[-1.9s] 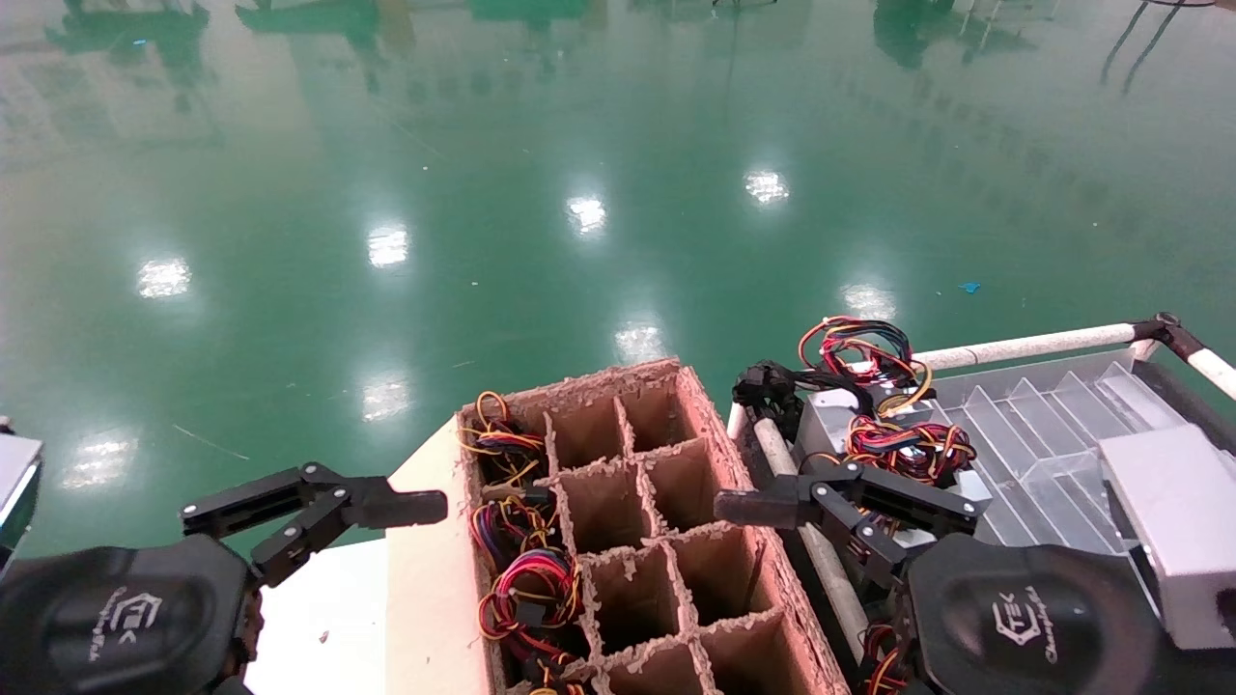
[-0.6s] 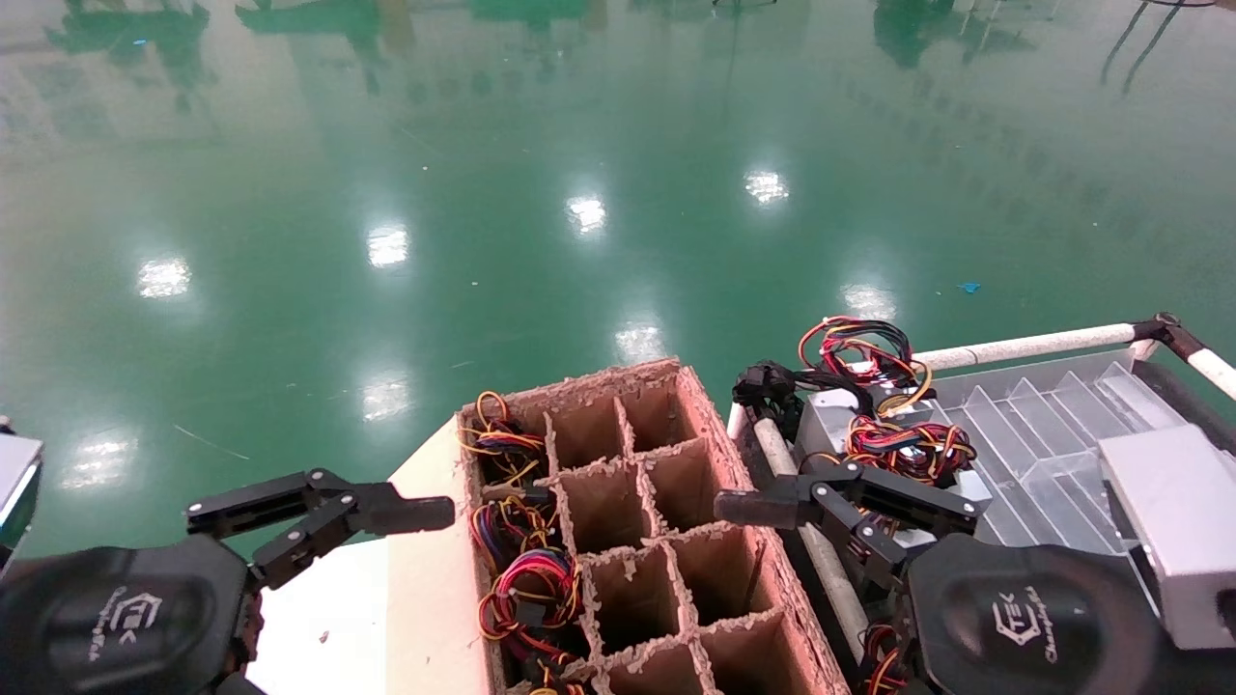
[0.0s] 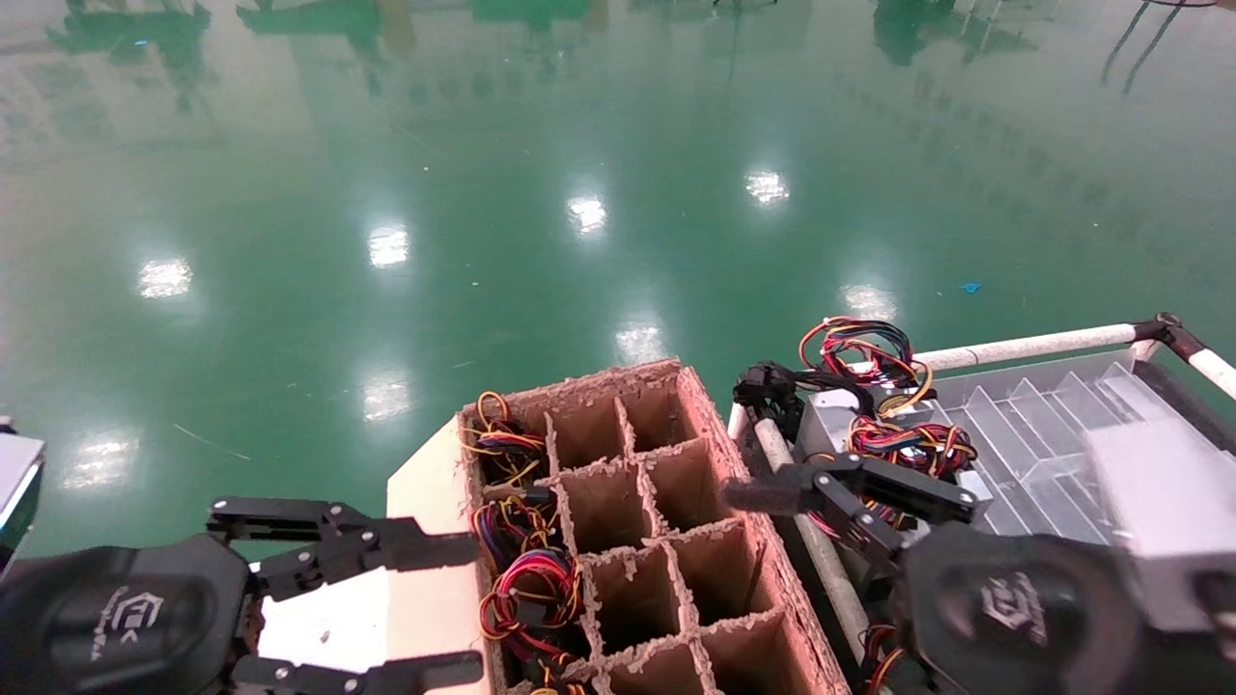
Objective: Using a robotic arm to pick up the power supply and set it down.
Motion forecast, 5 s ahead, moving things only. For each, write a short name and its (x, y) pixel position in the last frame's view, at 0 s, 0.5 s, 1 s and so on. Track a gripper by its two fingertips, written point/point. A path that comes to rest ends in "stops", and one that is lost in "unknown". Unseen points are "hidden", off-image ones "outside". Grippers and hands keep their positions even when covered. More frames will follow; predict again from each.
grey power supply with coloured cables: (543, 625) (543, 625) (543, 625) (543, 625) (543, 624) (547, 621) (568, 533) (712, 338) (914, 185) (1030, 225) (989, 314)
robot's left gripper: (464, 677)/(465, 535) (479, 625)/(478, 574) (480, 605)/(480, 593) (480, 606)/(480, 592) (478, 628)/(478, 572) (462, 684)/(463, 531) outside/(447, 510) outside/(443, 505) stops
robot's right gripper: outside/(721, 540) (618, 614)/(640, 504) (546, 590)/(561, 494) (542, 588)/(551, 512) (547, 580)/(551, 542) (561, 570)/(562, 559) (593, 445)/(594, 439) (728, 152)/(730, 146) outside (1087, 69)/(1091, 63) (1030, 177)/(1033, 172)

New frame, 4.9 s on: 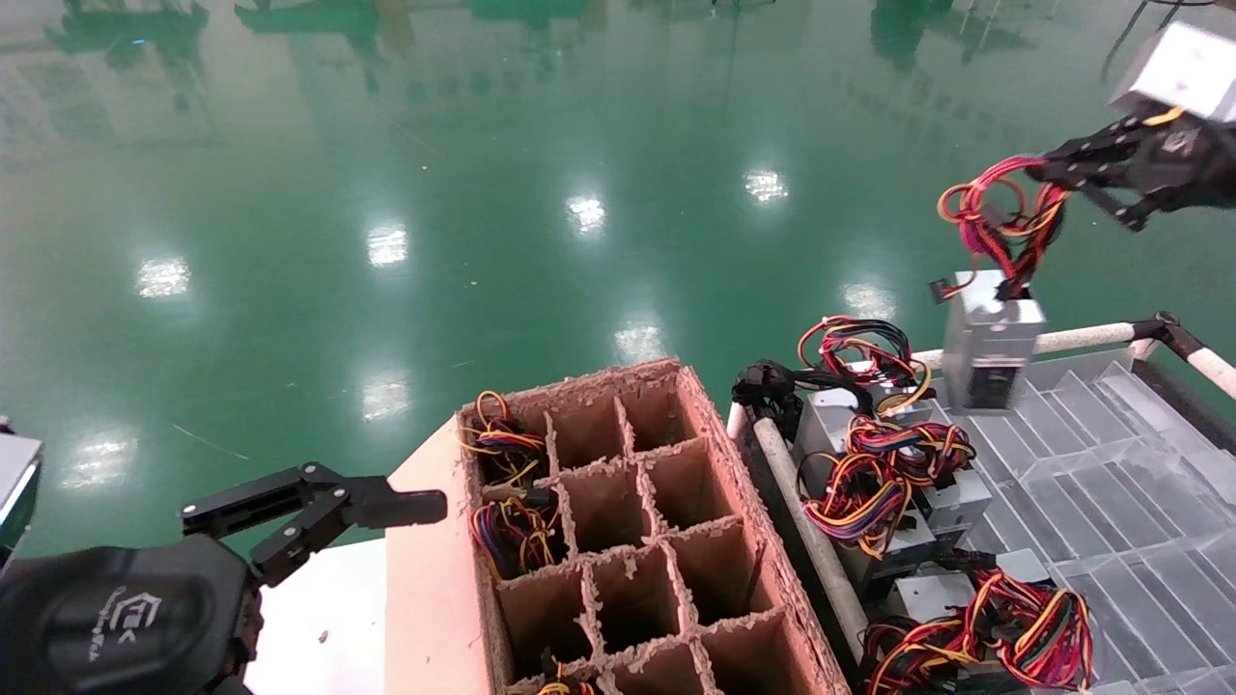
grey power supply with coloured cables: (995, 309) (968, 332) (945, 352) (948, 357) (962, 346) (964, 338) (942, 322) (949, 325) (950, 326) (952, 334) (968, 339)
robot's right gripper: (1046, 160)/(1049, 155) (990, 220)/(993, 216) (976, 249)/(978, 245) (968, 263)/(971, 259) (998, 253)/(1002, 251) (1017, 229)/(1021, 227) (1000, 218)/(1005, 216) (1000, 227)/(1004, 226) (1018, 221)/(1022, 220) (1021, 237)/(1025, 237) (1055, 250)/(1059, 251)

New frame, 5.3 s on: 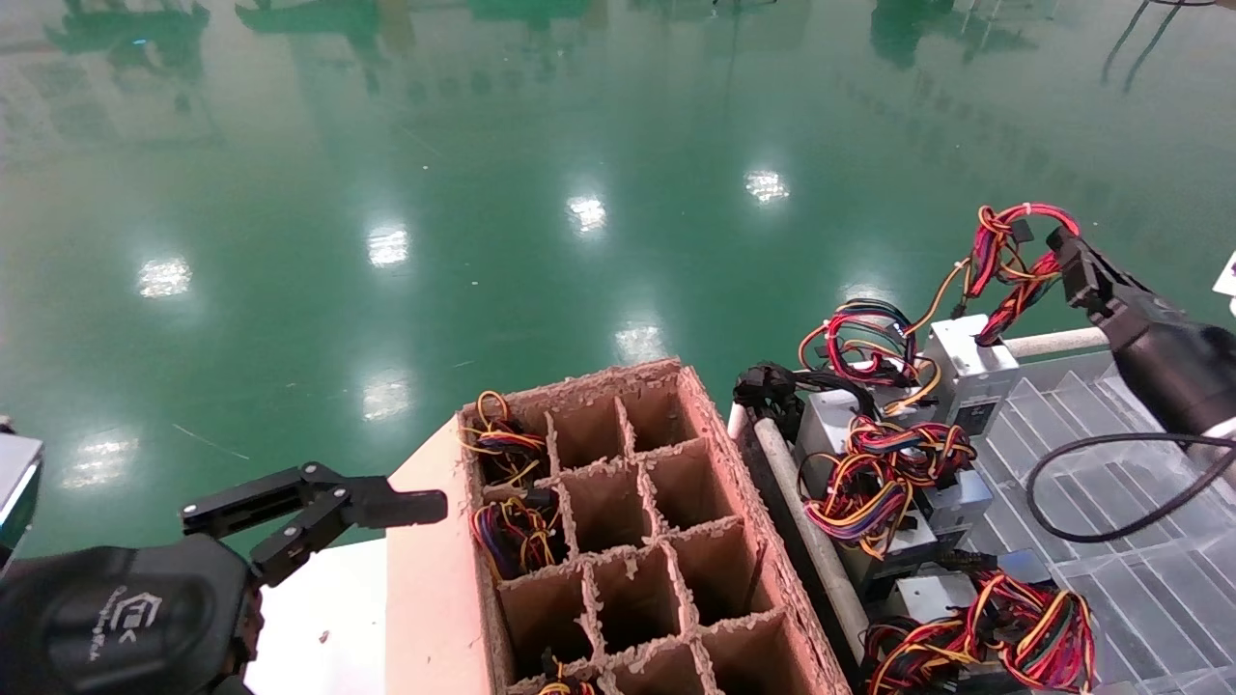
grey power supply with coloured cables: (981, 338) (957, 313) (950, 330) (960, 336) (973, 333) (986, 330) (938, 330) (966, 360) (1000, 392) (970, 377) (962, 382)
robot's right gripper: (1061, 235)/(1065, 236) (1045, 209)/(1049, 210) (1036, 238)/(1039, 240) (1078, 256)/(1081, 258) (1099, 256)/(1103, 258) (1064, 224)/(1067, 226) (1023, 264)/(1026, 266) (1077, 292)/(1080, 294) (1109, 305)/(1112, 307) (1049, 290)/(1052, 291) (1028, 301)/(1031, 304)

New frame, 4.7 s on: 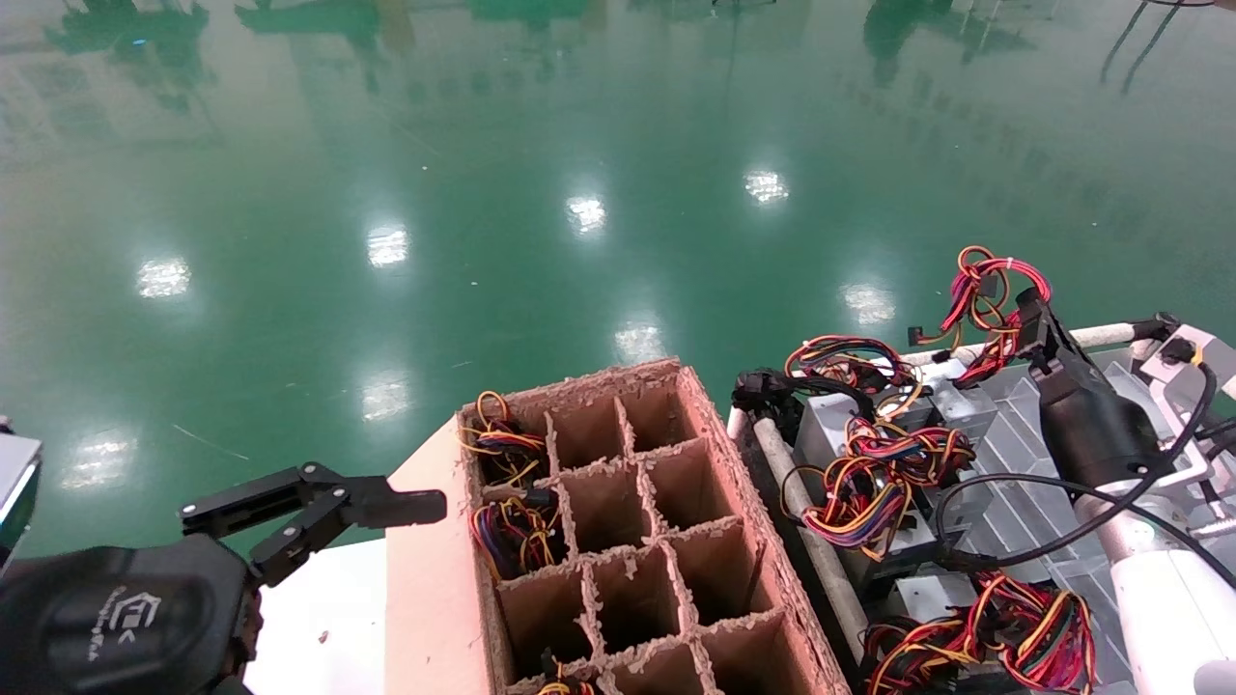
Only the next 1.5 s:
robot's right gripper: (1032, 299)/(1035, 300) (1026, 301)/(1033, 305) (1018, 299)/(1042, 312) (1017, 285)/(1065, 309)

